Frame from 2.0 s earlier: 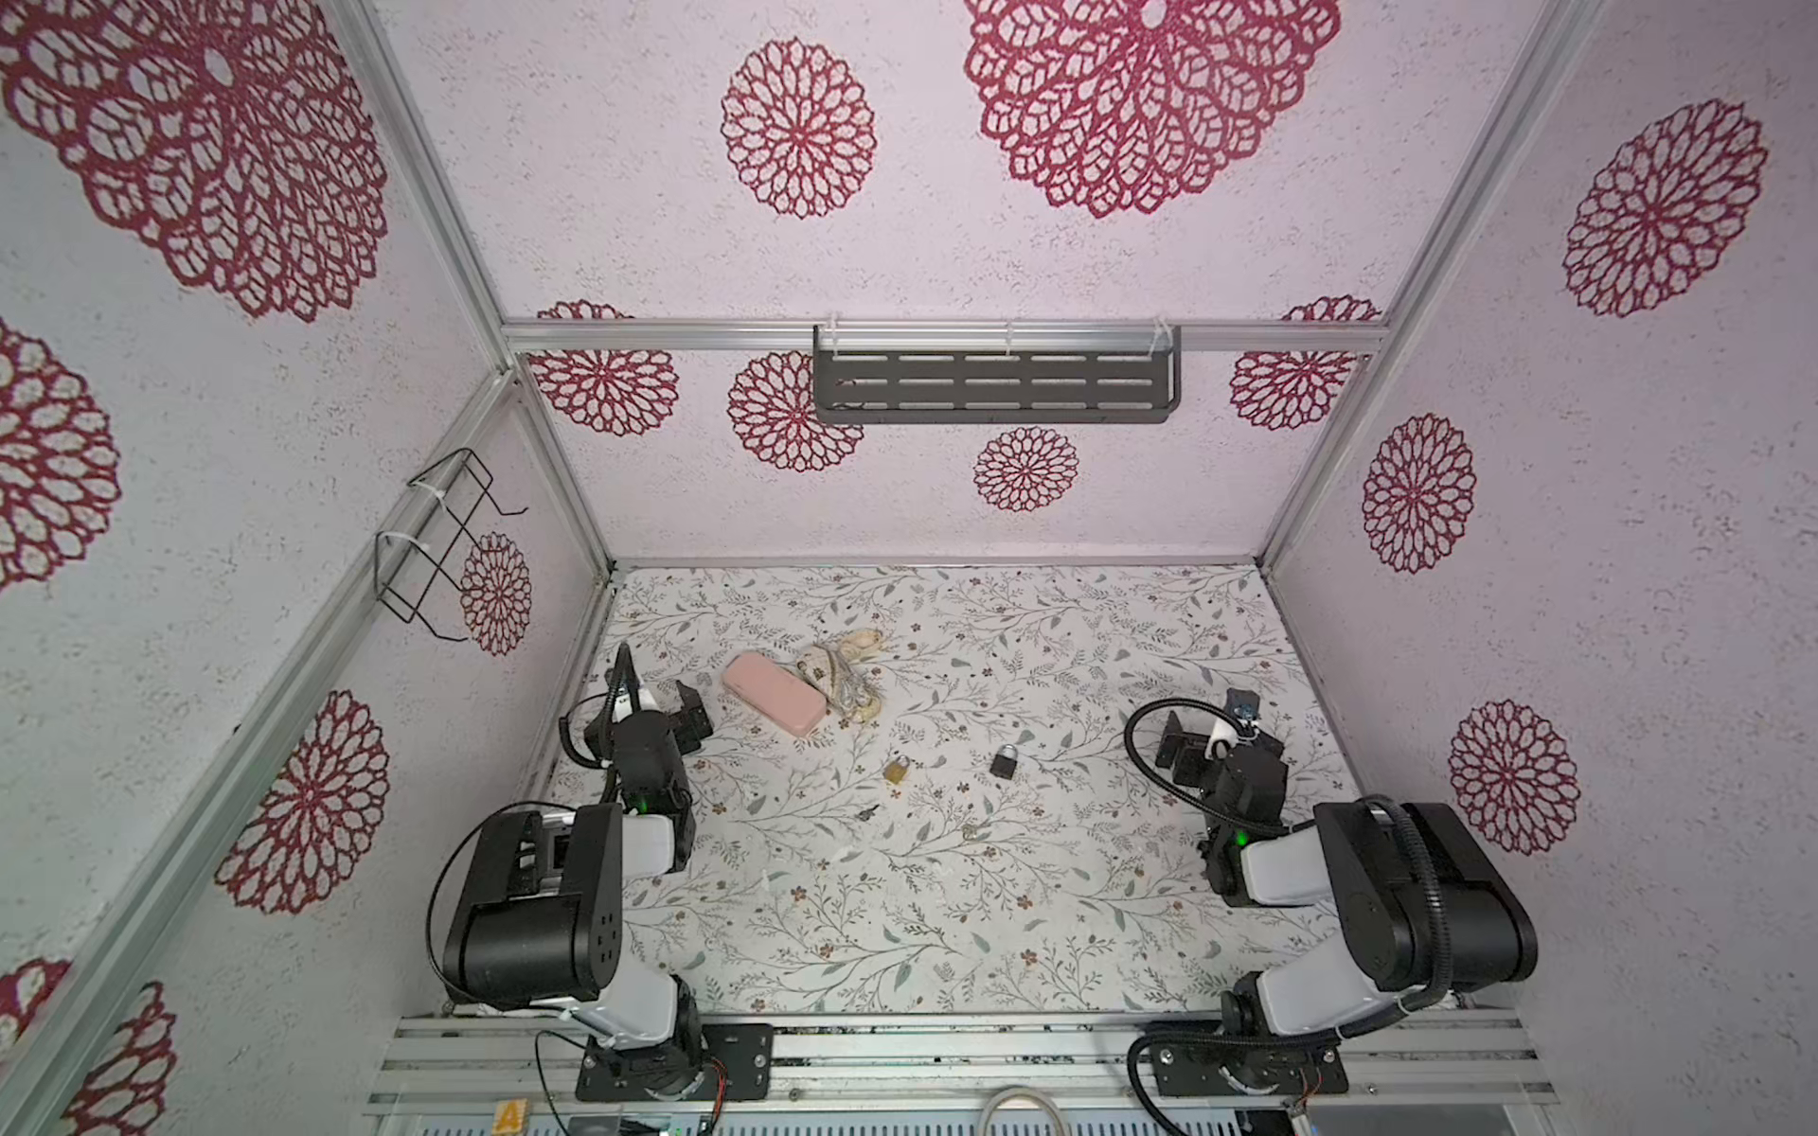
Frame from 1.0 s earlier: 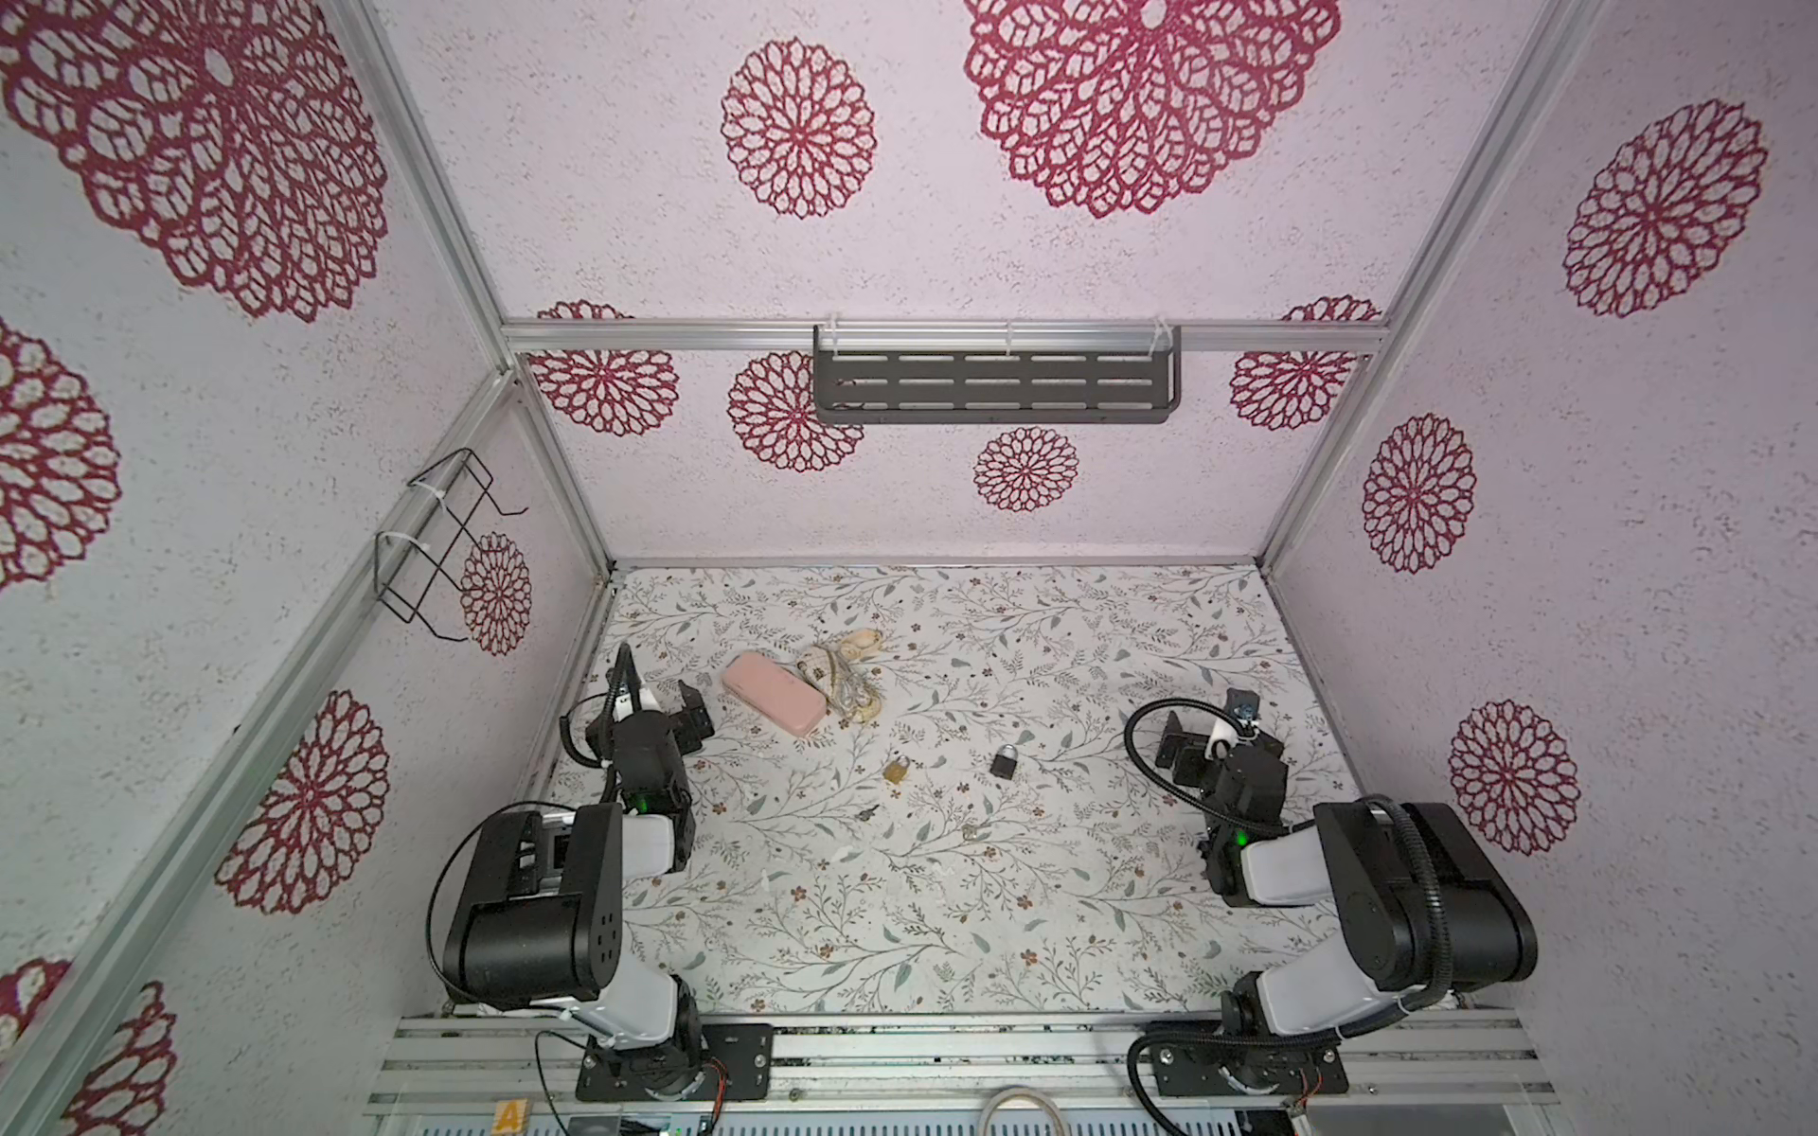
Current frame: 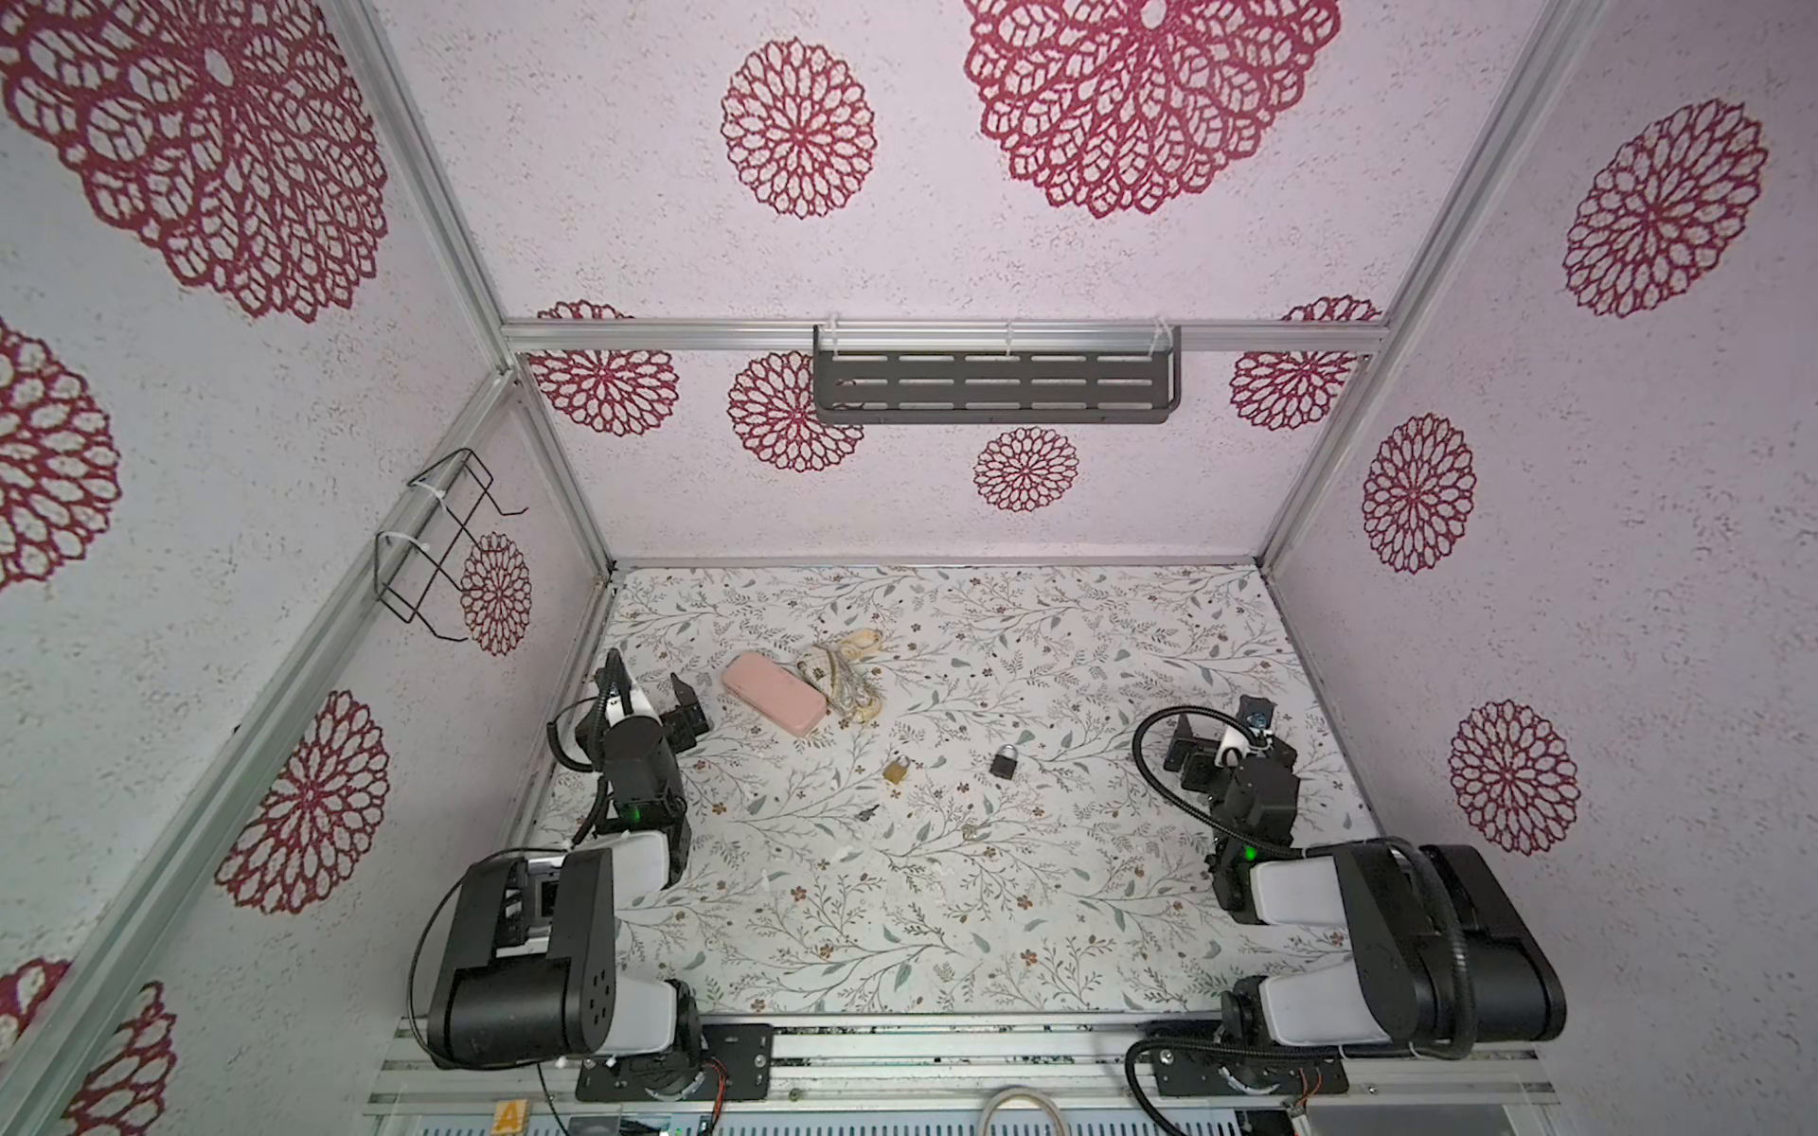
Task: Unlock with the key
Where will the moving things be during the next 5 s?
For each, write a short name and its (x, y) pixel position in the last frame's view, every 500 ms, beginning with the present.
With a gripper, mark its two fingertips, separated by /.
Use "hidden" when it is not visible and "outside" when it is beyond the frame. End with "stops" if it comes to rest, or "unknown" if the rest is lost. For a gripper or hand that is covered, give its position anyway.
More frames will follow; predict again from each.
robot's left gripper: (601, 705)/(672, 679) (587, 686)/(650, 644) (641, 708)/(689, 659) (769, 733)/(823, 700) (823, 765)/(880, 736) (821, 764)/(879, 734) (818, 763)/(876, 733) (818, 764)/(876, 735) (821, 764)/(878, 732) (828, 756)/(874, 714) (862, 736)/(879, 677)
robot's right gripper: (1182, 718)/(1256, 730) (1200, 661)/(1268, 691) (1132, 694)/(1194, 722) (1021, 775)/(1083, 784) (970, 827)/(1015, 825) (962, 838)/(991, 836) (960, 837)/(980, 836) (961, 837)/(972, 836) (959, 825)/(962, 825) (951, 793)/(952, 793) (934, 750)/(936, 750)

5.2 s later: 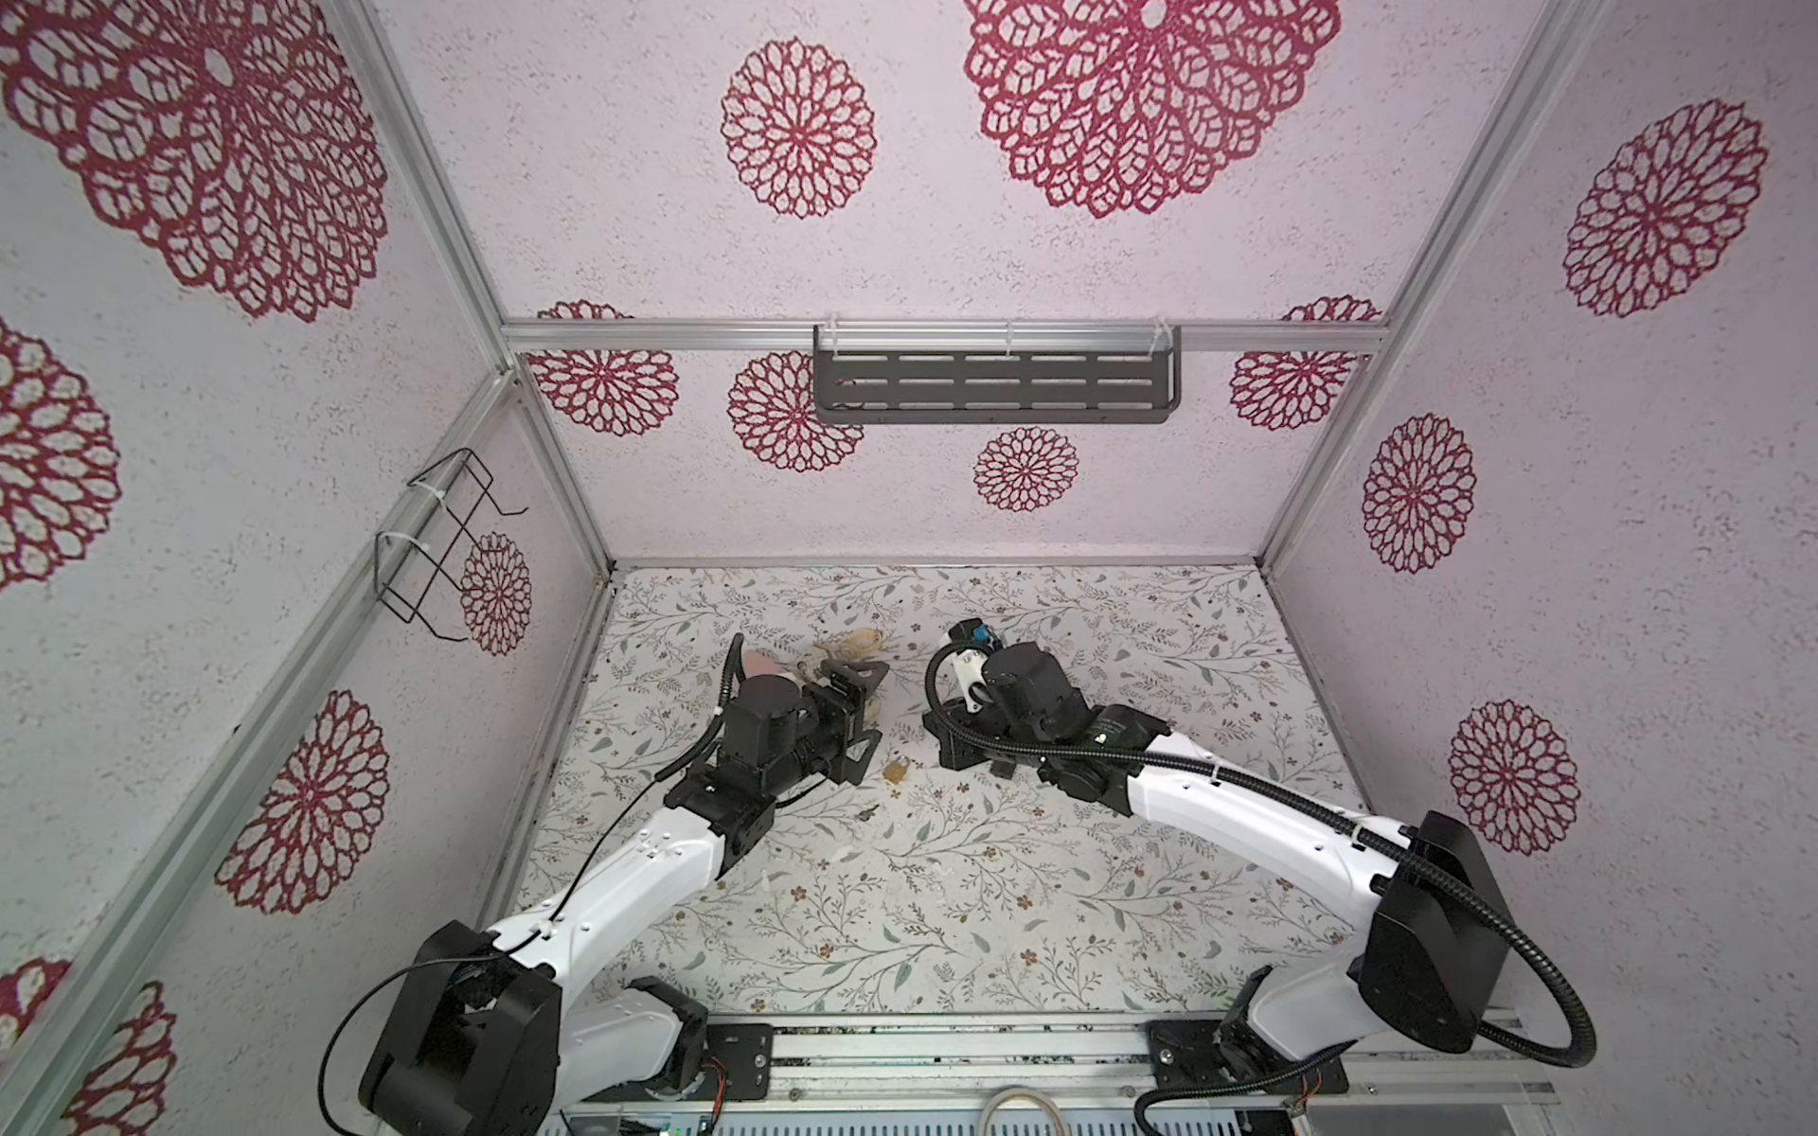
small silver key: hidden (900, 684) (895, 682) (900, 679) (904, 675) (904, 664) (902, 638) (914, 617) (927, 630) stops
robot's left gripper: (880, 732)/(886, 667) (911, 721)/(905, 654) (916, 696)/(902, 636) (910, 685)/(901, 646) (905, 672)/(902, 658) (903, 666)/(903, 664) (892, 629)/(892, 628) (910, 607)/(911, 607) (928, 606)/(929, 606) stops
robot's right gripper: (925, 723)/(926, 723) (906, 691)/(907, 691) (900, 691)/(901, 690) (905, 686)/(907, 685) (909, 685)/(911, 685) (911, 682)/(913, 682) (925, 656)/(954, 651) (937, 649)/(950, 651) (933, 638)/(937, 638) stops

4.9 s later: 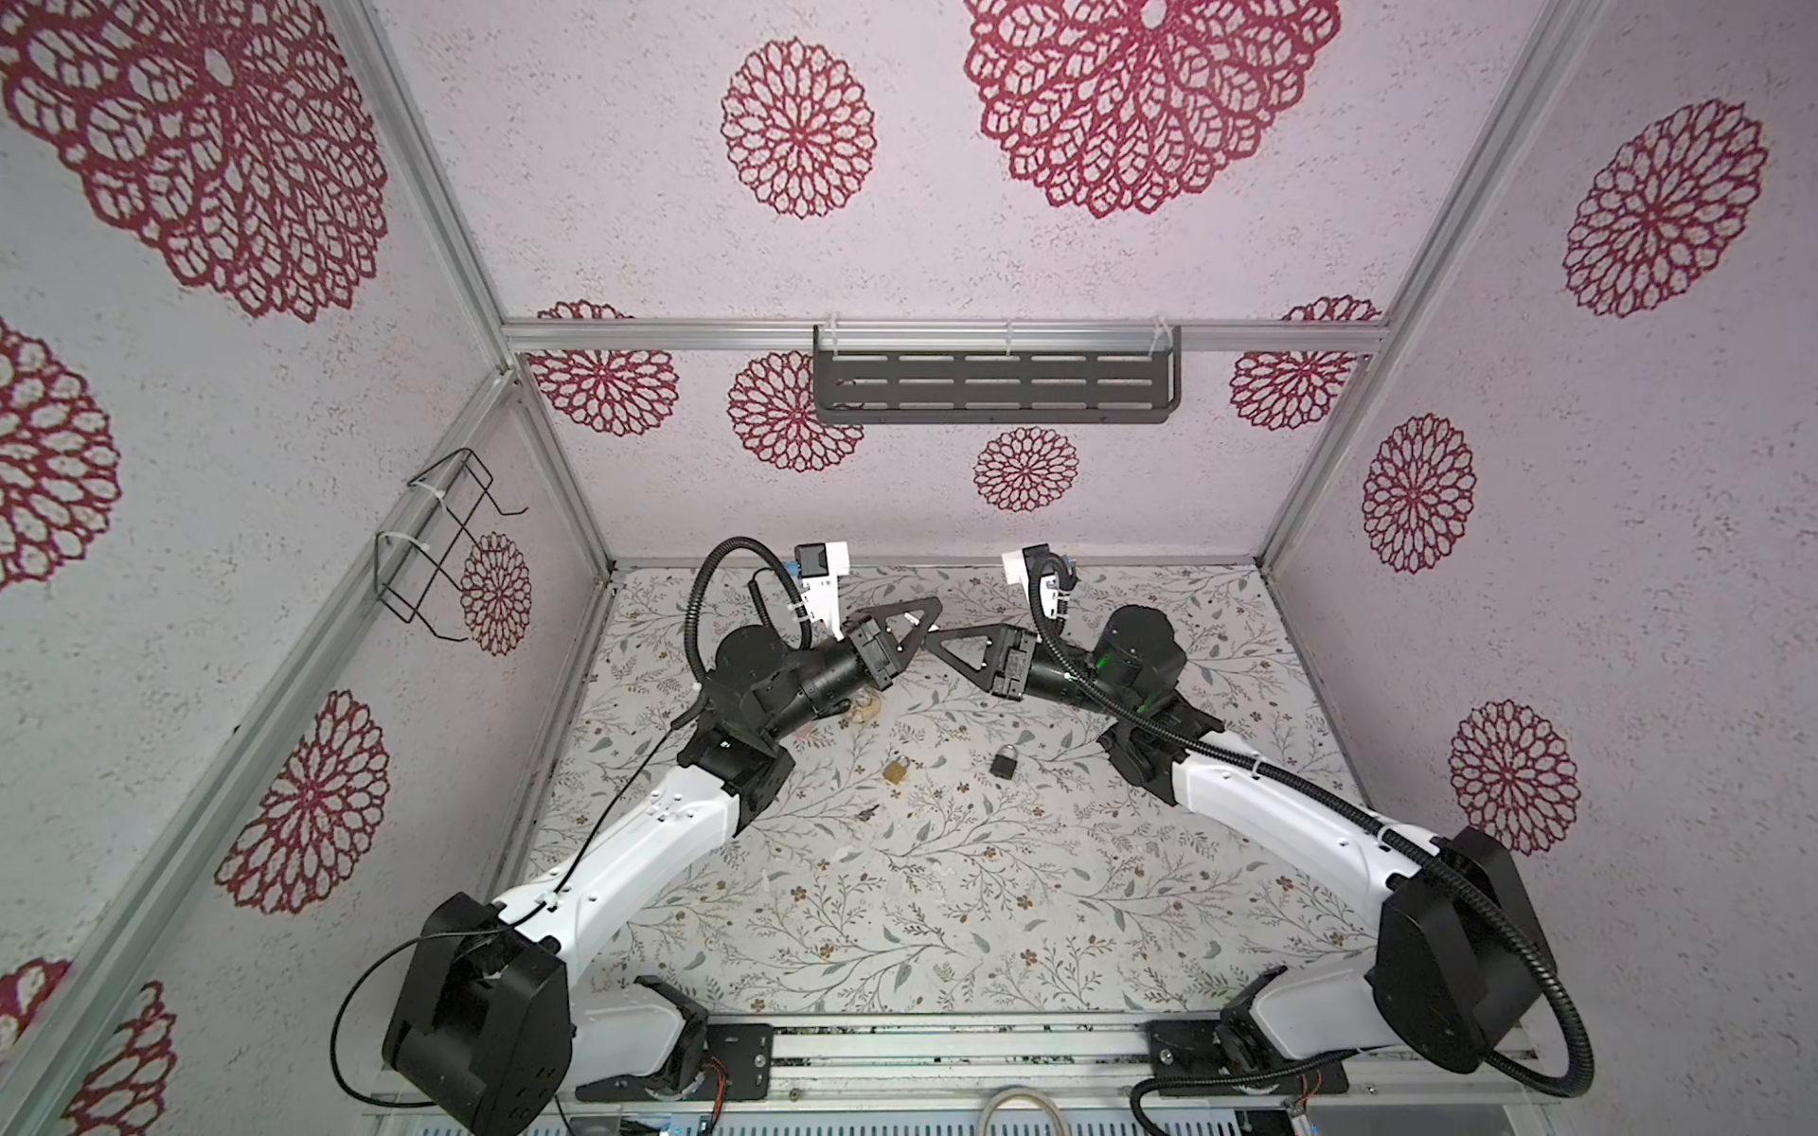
small silver key: (932, 628) (930, 628) (924, 628) (923, 628) (923, 628) (920, 628) (920, 628) (938, 631) (995, 669) (1047, 743) (1069, 762)
robot's left gripper: (937, 604)/(938, 604) (937, 603)/(939, 603) (920, 597)/(924, 597) (919, 597)/(922, 597) (925, 599)/(926, 599) (927, 604)/(928, 604) (927, 602)/(928, 602) (923, 599)/(936, 599) (908, 616)/(936, 607) (945, 697)/(986, 690) (965, 744)/(1011, 743)
robot's right gripper: (926, 640)/(927, 639) (926, 640)/(927, 640) (928, 638)/(928, 638) (928, 638)/(929, 638) (928, 639)/(929, 639) (927, 636)/(929, 636) (927, 638)/(929, 637) (932, 637)/(932, 637) (1009, 671)/(1011, 672) (1057, 766)/(1059, 766) (1081, 781)/(1082, 782)

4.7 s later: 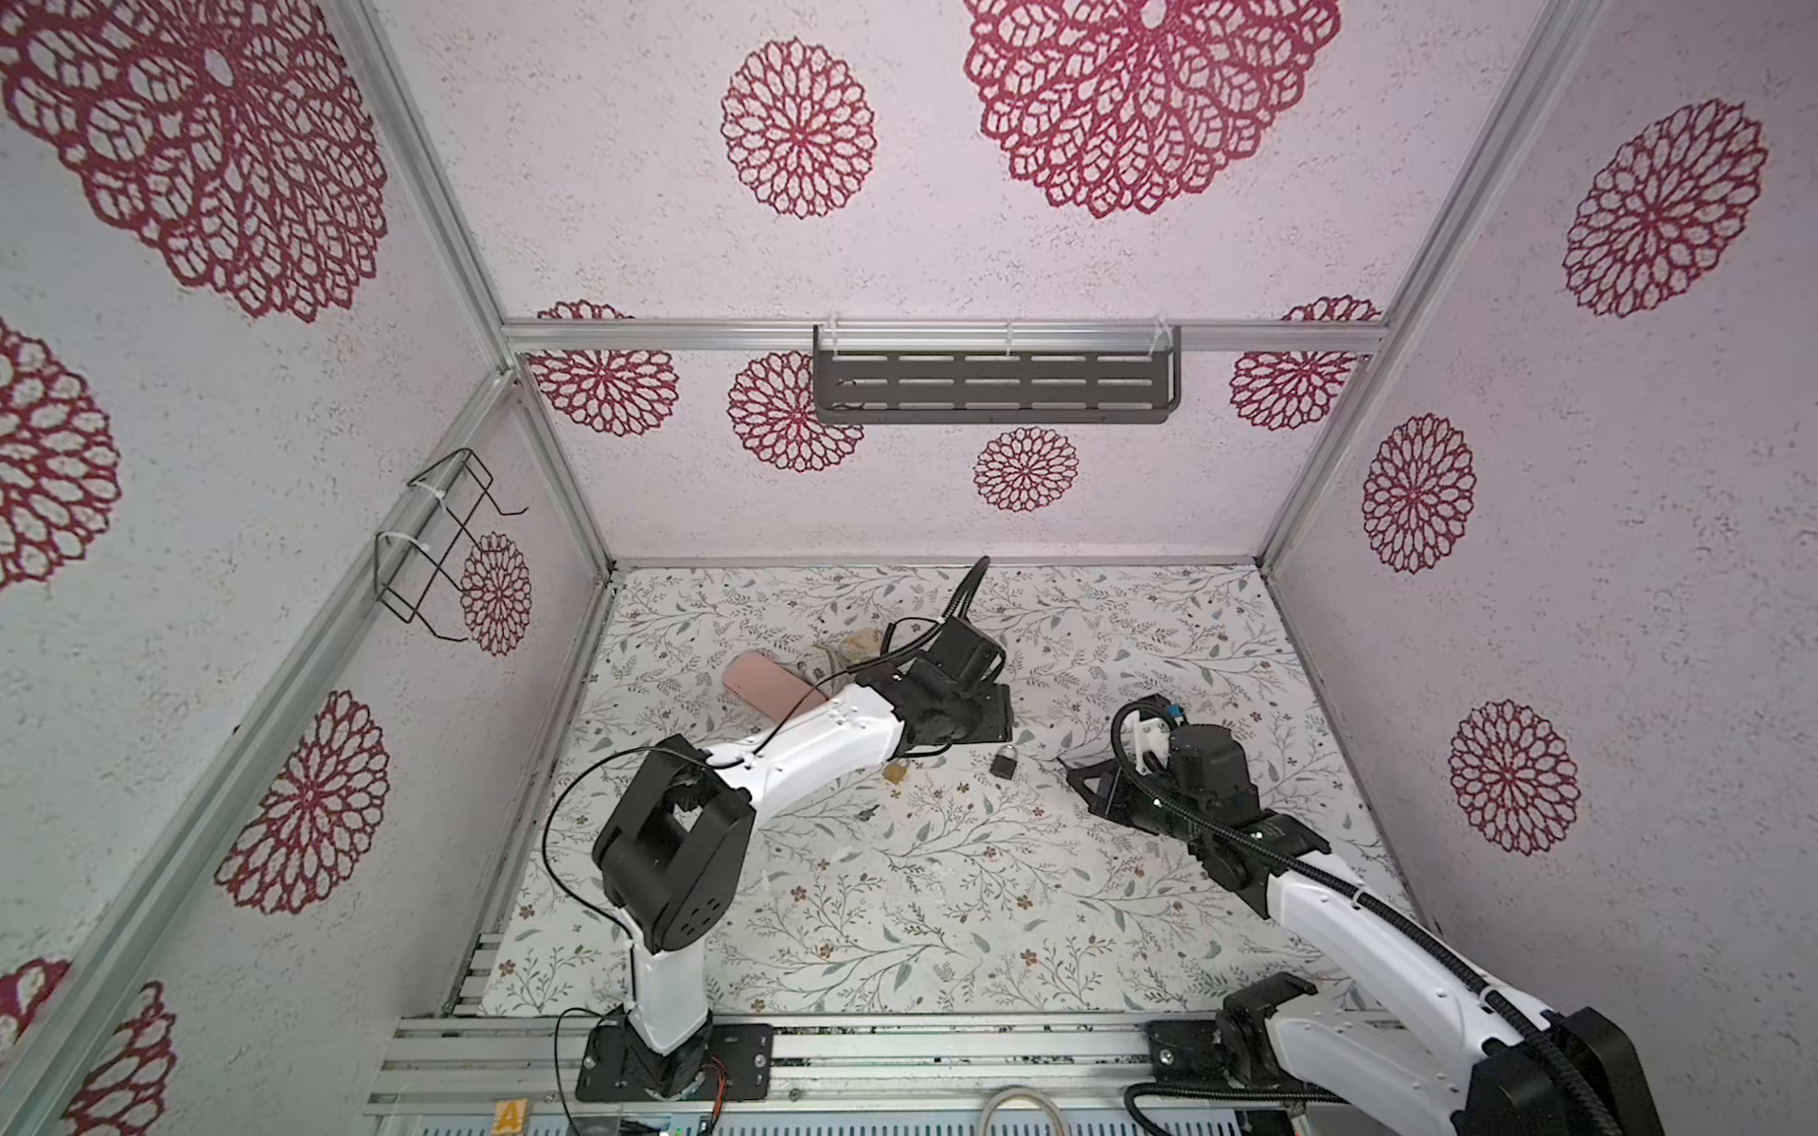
small silver key: (1062, 761) (1075, 763) (1084, 764) (1087, 764) (1086, 762) (1085, 761) (1091, 750) (1040, 743) (991, 737) (972, 730) (967, 725)
robot's left gripper: (966, 719)/(1011, 716) (961, 757)/(1008, 759) (983, 753)/(1029, 757) (987, 764)/(1024, 773) (989, 760)/(1018, 769) (992, 760)/(1014, 767) (973, 758)/(996, 758) (954, 714)/(974, 701) (950, 714)/(966, 697) stops
robot's right gripper: (1070, 778)/(1071, 779) (1087, 781)/(1088, 782) (1094, 778)/(1095, 779) (1096, 779)/(1097, 780) (1093, 777)/(1094, 778) (1092, 779)/(1093, 780) (1096, 765)/(1097, 766) (1053, 764)/(1054, 765) (993, 756)/(994, 756) (979, 743)/(980, 743) (973, 739)/(974, 739)

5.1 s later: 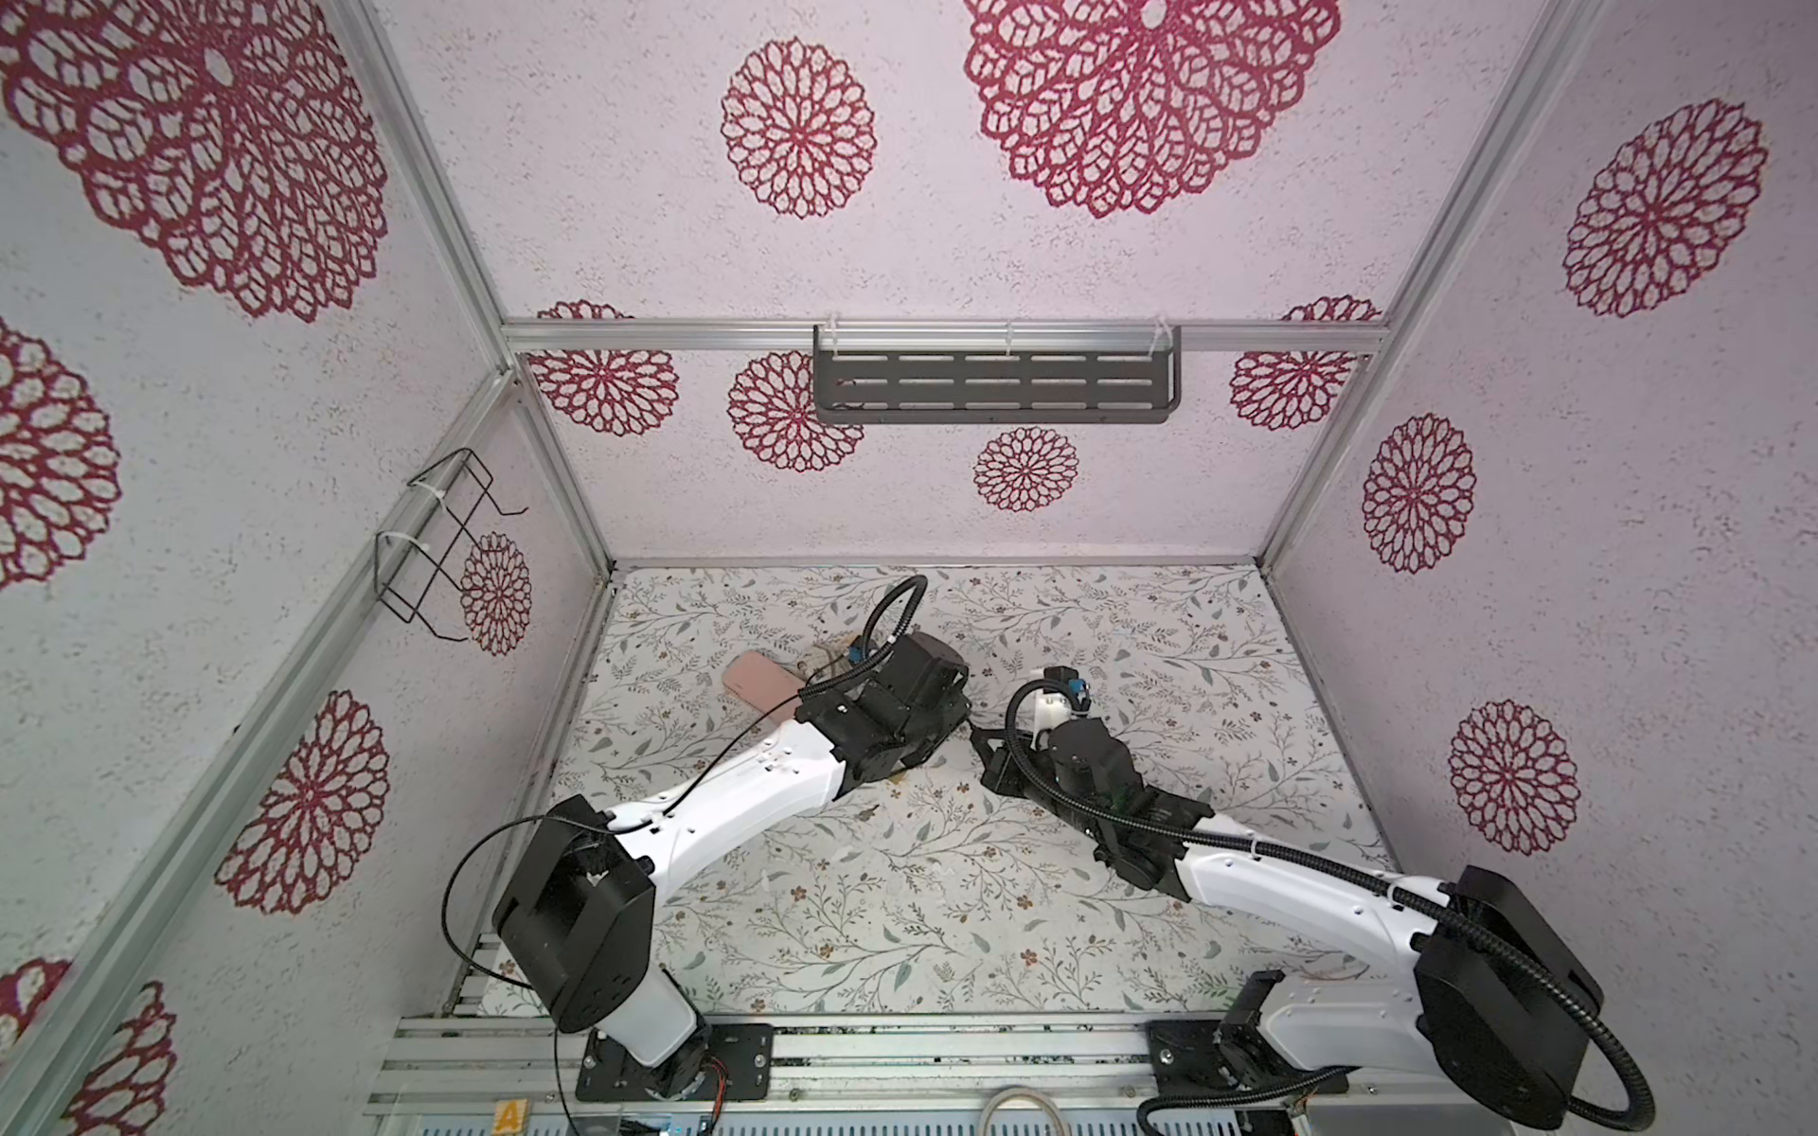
small silver key: (966, 724) (962, 724) (960, 724) (960, 724) (955, 722) (954, 719) (954, 715) (951, 713) (948, 713) (942, 716) (924, 721)
robot's left gripper: (942, 713)/(958, 695) (934, 714)/(950, 696) (934, 714)/(950, 696) (933, 710)/(949, 692) (930, 709)/(946, 691) (932, 703)/(948, 685) (933, 703)/(949, 685) (932, 701)/(949, 683) (929, 701)/(946, 683) (922, 707)/(940, 690) (904, 711)/(920, 692)
robot's right gripper: (972, 738)/(973, 738) (967, 741)/(969, 741) (965, 737)/(966, 737) (964, 738)/(966, 739) (958, 734)/(960, 734) (956, 732)/(958, 732) (960, 728)/(962, 729) (956, 723)/(958, 724) (953, 720)/(955, 721) (949, 723)/(951, 724) (927, 725)/(929, 725)

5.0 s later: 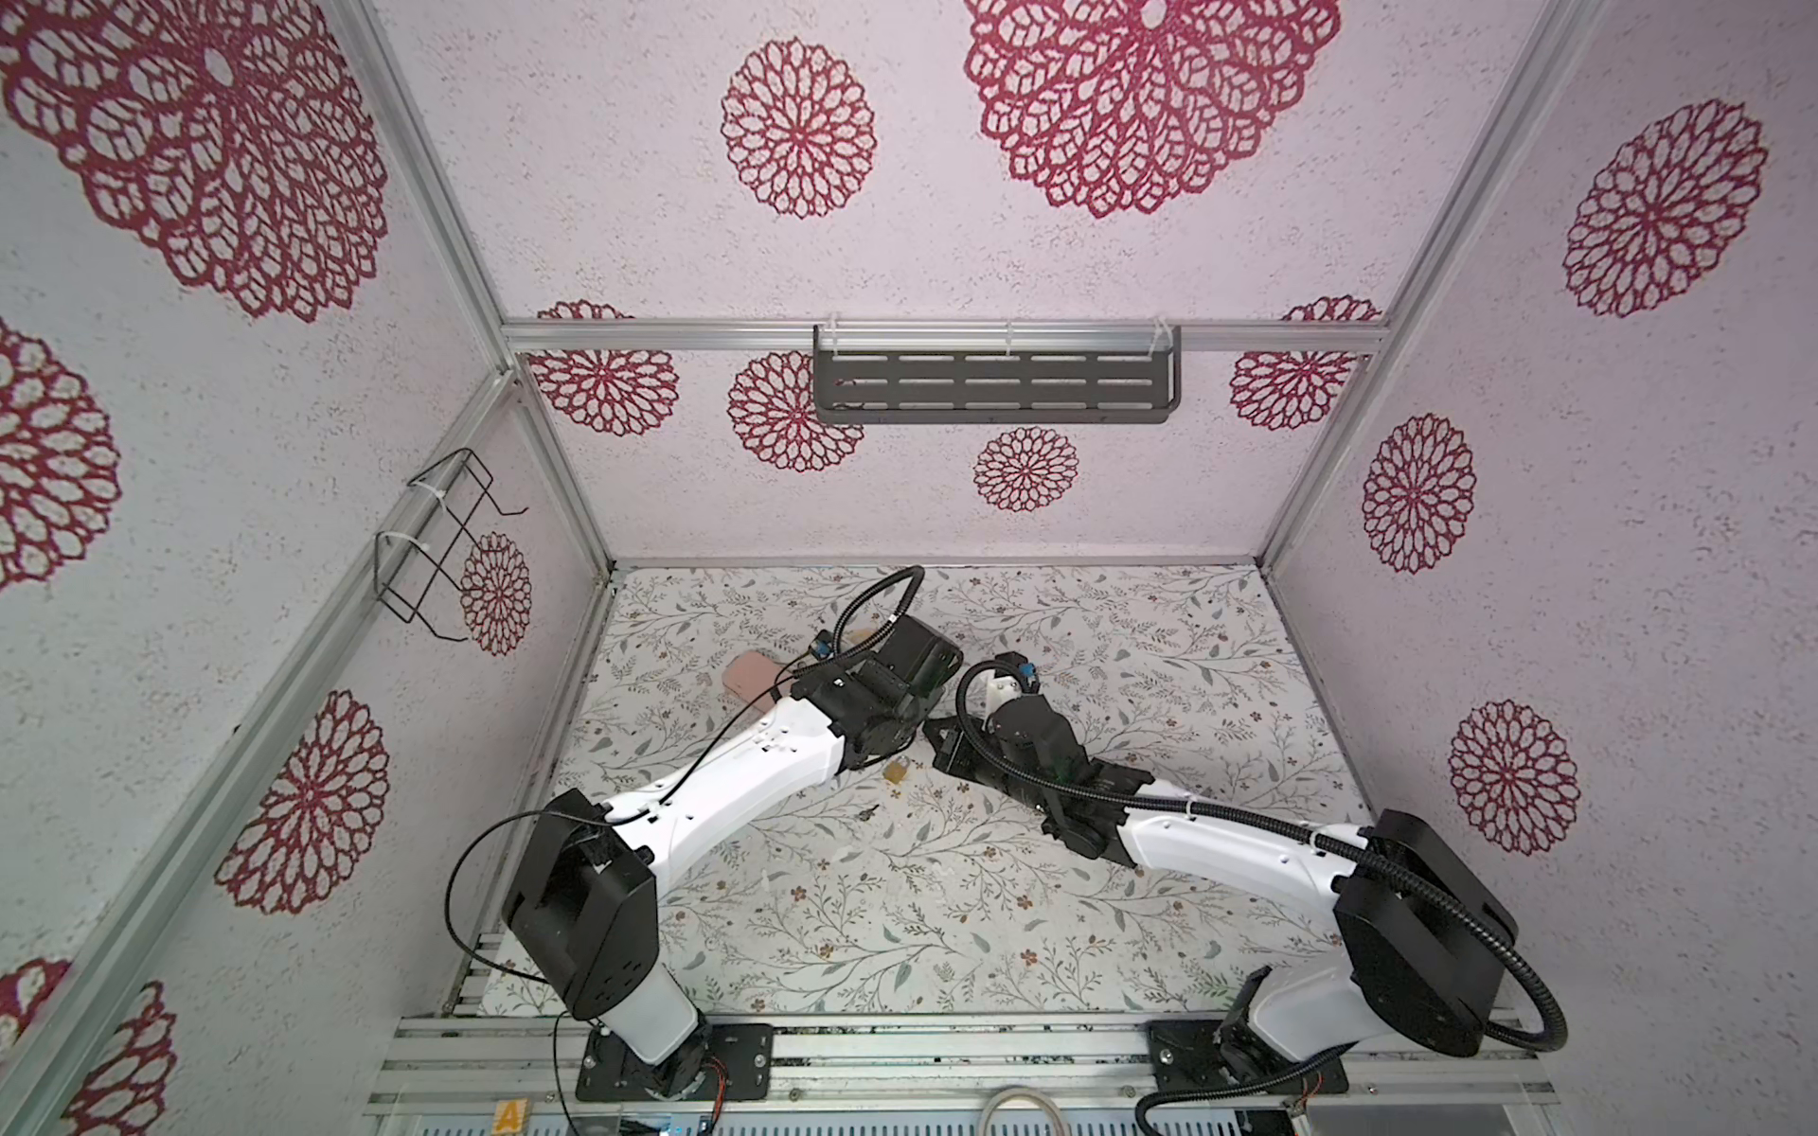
small silver key: (923, 721) (918, 727) (912, 727) (906, 742) stops
robot's left gripper: (905, 711)/(920, 692) (897, 720)/(914, 702) (893, 715)/(912, 698) (890, 735)/(908, 717) (886, 745)/(901, 725) (883, 745)/(897, 724) (884, 740)/(899, 720) (888, 732)/(906, 713) (885, 735)/(905, 719) (873, 731)/(895, 716) (850, 735)/(869, 718)
robot's right gripper: (927, 725)/(929, 725) (922, 735)/(924, 735) (915, 731)/(917, 731) (913, 750)/(914, 751) stops

